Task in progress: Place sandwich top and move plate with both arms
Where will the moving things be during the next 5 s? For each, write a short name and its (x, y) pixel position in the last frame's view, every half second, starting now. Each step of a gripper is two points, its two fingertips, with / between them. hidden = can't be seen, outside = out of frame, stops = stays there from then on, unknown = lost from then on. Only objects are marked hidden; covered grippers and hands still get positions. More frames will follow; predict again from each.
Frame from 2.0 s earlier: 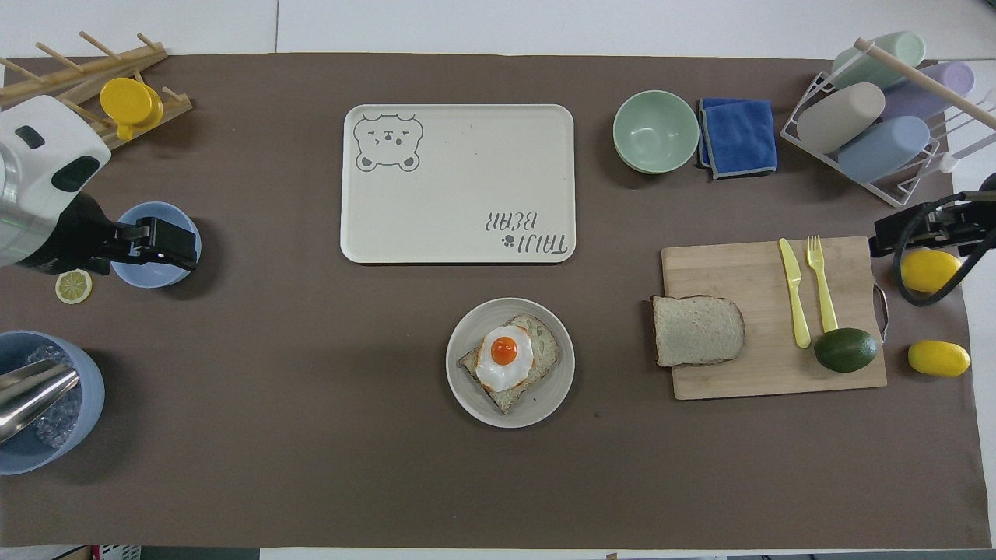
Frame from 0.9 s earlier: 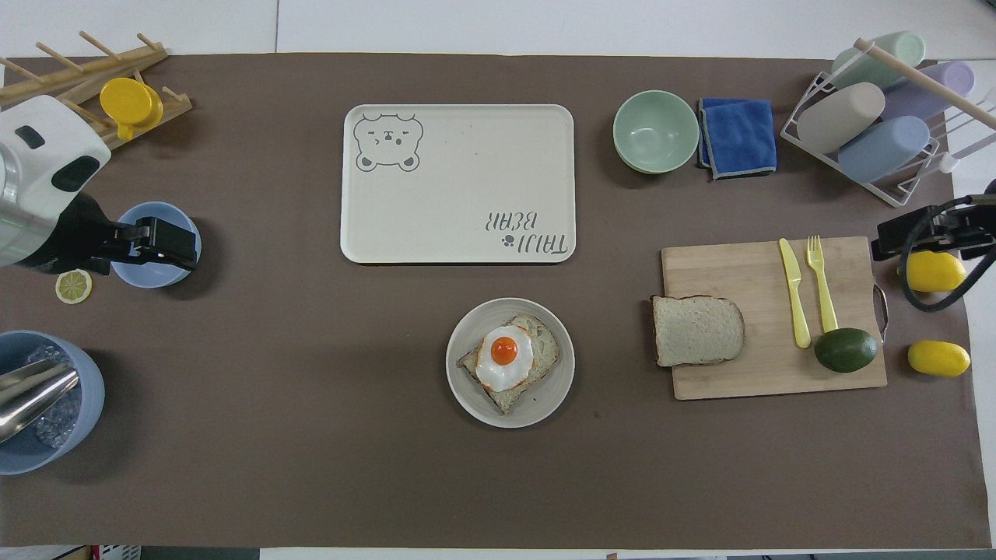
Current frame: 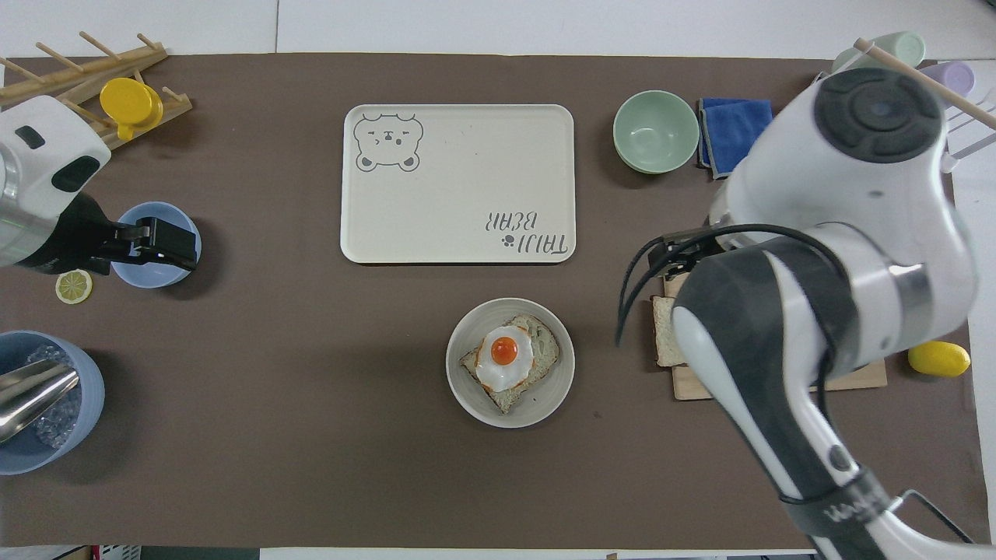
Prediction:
plain bread slice: (697, 330) (697, 330) (697, 330) (697, 330) (697, 330) (697, 330) (658, 322) (566, 340) (521, 352) stops
robot's right gripper: (743, 260)/(670, 271) (667, 301)/(607, 310) (685, 318)/(630, 329) (692, 335)/(642, 345) (696, 339)/(650, 349) (693, 345)/(659, 352) (667, 338)/(659, 340) (549, 352)/(543, 354) (522, 367)/(516, 368) (514, 369)/(507, 371) (505, 374)/(467, 386)

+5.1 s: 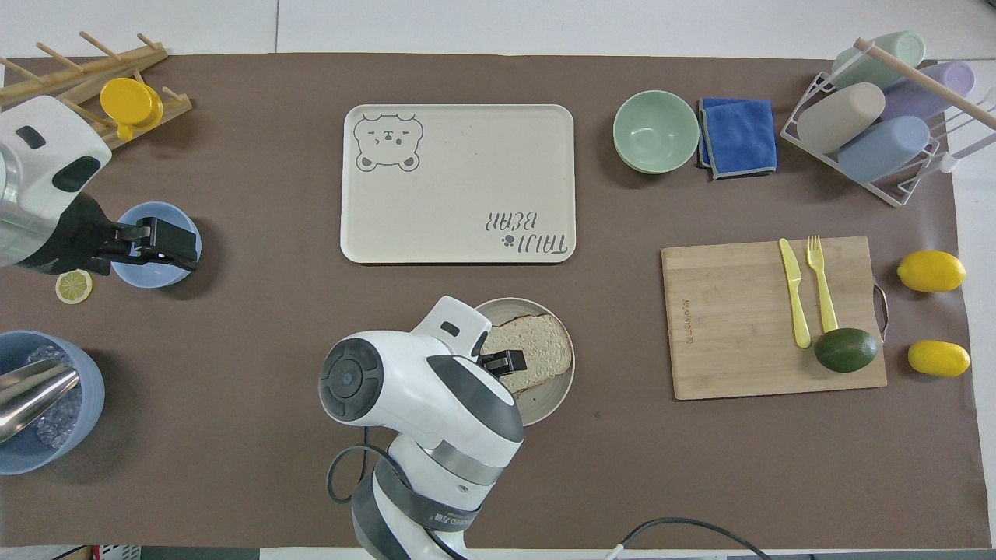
plain bread slice: (521, 355) (521, 355) (521, 355) (521, 355) (521, 355) (521, 355) (520, 355) (517, 354) (486, 286) (454, 198) (448, 162)
round off-white plate: (510, 362) (510, 362) (510, 362) (510, 362) (510, 362) (510, 362) (509, 362) (506, 360) (476, 296) (445, 212) (440, 174)
bread slice with egg topping: (510, 362) (510, 362) (510, 362) (510, 362) (510, 362) (510, 362) (509, 362) (506, 361) (476, 298) (445, 213) (440, 176)
robot's left gripper: (187, 258)/(105, 264) (197, 269)/(116, 273) (314, 335)/(244, 339) (439, 366)/(379, 369) (463, 362)/(409, 370) (462, 362)/(423, 371) (455, 367)/(437, 371) (451, 369)/(449, 370) (428, 327)/(426, 328) (371, 220)/(368, 221) (379, 176)/(376, 177)
robot's right gripper: (511, 364)/(460, 378) (673, 269)/(601, 268) (899, 262)/(813, 254) (905, 267)/(820, 259) (925, 276)/(839, 272) stops

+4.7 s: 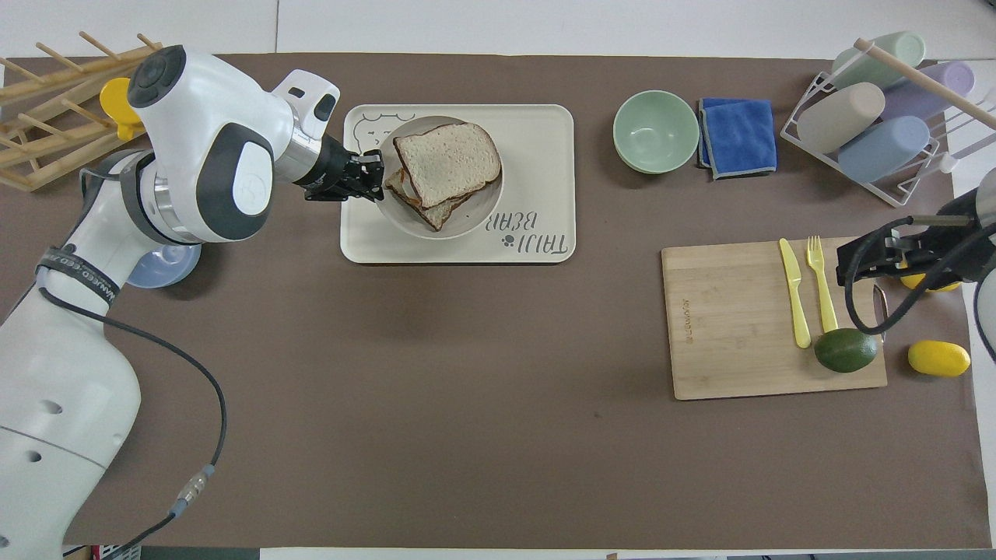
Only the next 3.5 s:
robot's left gripper: (377, 190)/(375, 191) (381, 179)/(379, 180) (384, 180)/(373, 183) (391, 163)/(343, 177) (269, 138)/(208, 156) (182, 202)/(100, 216) (183, 288)/(99, 301) (153, 256)/(67, 271)

